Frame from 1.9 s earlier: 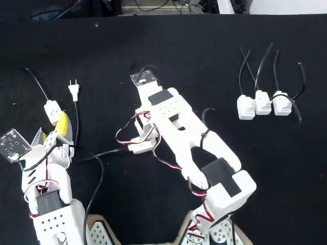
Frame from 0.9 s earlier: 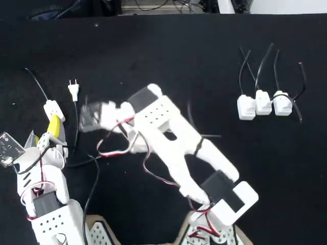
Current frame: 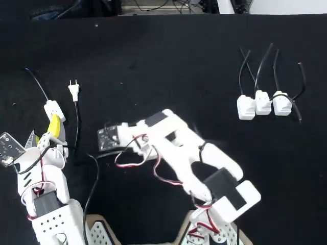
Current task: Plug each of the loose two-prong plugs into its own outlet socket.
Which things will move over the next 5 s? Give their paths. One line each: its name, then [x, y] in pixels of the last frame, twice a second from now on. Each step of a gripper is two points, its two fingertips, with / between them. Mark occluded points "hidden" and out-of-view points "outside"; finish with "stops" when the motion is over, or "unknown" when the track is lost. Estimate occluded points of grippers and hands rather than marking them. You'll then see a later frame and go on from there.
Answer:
white outlet socket with black cord: [150, 150] [181, 133] [212, 116] [229, 106] [230, 107] hidden hidden [230, 107] stops
left gripper: [55, 114]/[33, 130] [55, 114]/[33, 130] [55, 114]/[33, 130] [55, 114]/[33, 130] [55, 114]/[33, 130] [55, 114]/[33, 130] [55, 114]/[33, 130] [53, 111]/[29, 126] [48, 104]/[20, 116] [59, 110]/[34, 117] [65, 105]/[42, 114]
right gripper: [149, 157]/[149, 142] [178, 136]/[183, 127] [207, 115]/[217, 111] [224, 102]/[238, 102] [223, 92]/[240, 92] [218, 64]/[238, 64] [185, 83]/[202, 79] [152, 121]/[165, 112] [146, 132]/[157, 124] stops

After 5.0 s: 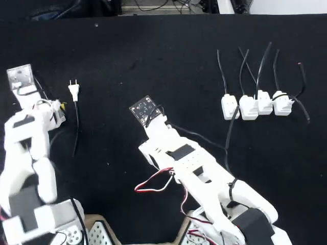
white outlet socket with black cord: [54, 112] [52, 115] [62, 116] [91, 128] [110, 149] [110, 152] [109, 152] [111, 152] [109, 152] [103, 151] [102, 151]
left gripper: [65, 105]/[42, 114] [61, 108]/[44, 114] [71, 108]/[56, 112] [101, 120]/[85, 121] [118, 142]/[100, 140] [110, 142]/[90, 141] [99, 144]/[77, 143] [102, 153]/[75, 152] [109, 150]/[83, 148] [92, 142]/[67, 143] [109, 149]/[81, 147]
right gripper: [146, 132]/[157, 124] [146, 132]/[157, 124] [154, 129]/[165, 121] [169, 123]/[182, 116] [174, 120]/[188, 115] [174, 120]/[188, 115] [174, 120]/[188, 115] [174, 120]/[188, 115] [173, 120]/[187, 114] [171, 117]/[187, 112] [171, 117]/[186, 111]

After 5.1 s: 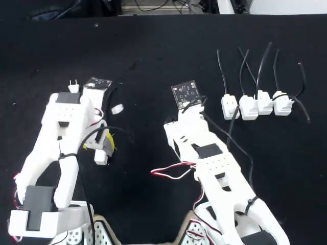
white outlet socket with black cord: [102, 151] [89, 150] [102, 152] [115, 152] [118, 153] [132, 157] stops
white two-prong plug with black cord: [74, 91] [74, 91] [74, 91] [74, 91] hidden [74, 91] [74, 91] [74, 91] [68, 94] [60, 98] [64, 102]
left gripper: [114, 151]/[86, 149] [82, 139]/[56, 141] [95, 159]/[66, 158] [113, 161]/[86, 157] [109, 141]/[82, 141] [119, 145]/[92, 145] [103, 118]/[80, 120] [87, 91]/[69, 95] [77, 87]/[62, 91] [67, 89]/[57, 92] [101, 109]/[93, 109]
right gripper: [171, 117]/[186, 111] [171, 117]/[186, 111] [171, 117]/[186, 111] [177, 112]/[194, 108] [177, 112]/[194, 108] [177, 112]/[194, 108] [177, 112]/[194, 108] [177, 112]/[194, 108] [177, 113]/[194, 108] [178, 114]/[195, 109] [192, 121]/[210, 117]

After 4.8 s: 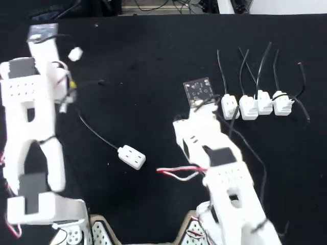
white two-prong plug with black cord: [64, 102] hidden [158, 150] [157, 149] [157, 149] [157, 149] [156, 150] hidden hidden hidden hidden
left gripper: [73, 89]/[64, 92] [144, 137]/[136, 135] [168, 136]/[152, 139] [135, 132]/[119, 135] [106, 129]/[88, 133] [75, 122]/[55, 145] [68, 124]/[54, 150] [68, 121]/[54, 139] [69, 120]/[55, 133] [73, 119]/[58, 133] [73, 119]/[58, 133]
right gripper: [179, 115]/[197, 110] [211, 131]/[229, 128] [207, 139]/[224, 136] [190, 134]/[208, 130] [165, 132]/[182, 126] [153, 147]/[167, 141] [152, 151]/[160, 149] [163, 127]/[170, 122] [169, 127]/[174, 121] [169, 150]/[172, 143] [169, 150]/[173, 143]

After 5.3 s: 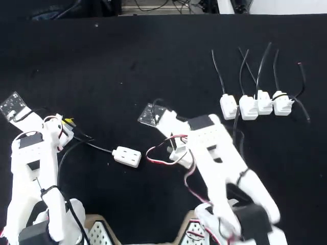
white two-prong plug with black cord: hidden [143, 136] hidden hidden [131, 150] [133, 151] [134, 152] [133, 151] [132, 151] hidden hidden
left gripper: [73, 119]/[58, 133] [94, 123]/[72, 131] [118, 129]/[91, 131] [127, 138]/[101, 131] [131, 131]/[102, 128] [131, 131]/[102, 128] [131, 131]/[102, 128] [131, 132]/[101, 129] [125, 131]/[96, 130] [113, 128]/[84, 131] [101, 125]/[72, 131]
right gripper: [169, 150]/[173, 142] [138, 140]/[144, 135] [126, 147]/[132, 141] [126, 153]/[132, 147] [128, 154]/[134, 147] [128, 156]/[136, 147] [129, 158]/[136, 147] [127, 155]/[133, 145] [126, 153]/[131, 144] [125, 157]/[131, 146] [124, 162]/[130, 148]

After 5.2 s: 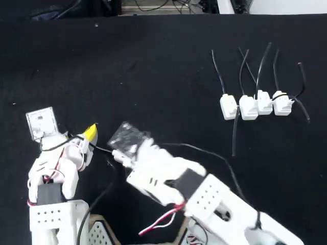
white outlet socket with black cord: [126, 158] [126, 153] [126, 148] [126, 142] stops
white two-prong plug with black cord: hidden hidden hidden hidden hidden hidden hidden [136, 134] [122, 143] [120, 150] [121, 153]
left gripper: [96, 124]/[67, 132] [94, 125]/[67, 132] [92, 126]/[67, 133] [90, 127]/[67, 134] [90, 127]/[67, 134] [90, 127]/[67, 134] [90, 127]/[67, 134] [90, 123]/[64, 130] [105, 125]/[77, 129] [115, 128]/[86, 129] [120, 129]/[90, 129]
right gripper: [123, 164]/[130, 149] [127, 160]/[133, 146] [130, 155]/[136, 144] [134, 151]/[139, 142] [137, 154]/[143, 146] [139, 153]/[145, 144] [148, 153]/[153, 146] [137, 142]/[142, 135] [118, 148]/[125, 140] [114, 153]/[123, 146] [114, 156]/[124, 148]

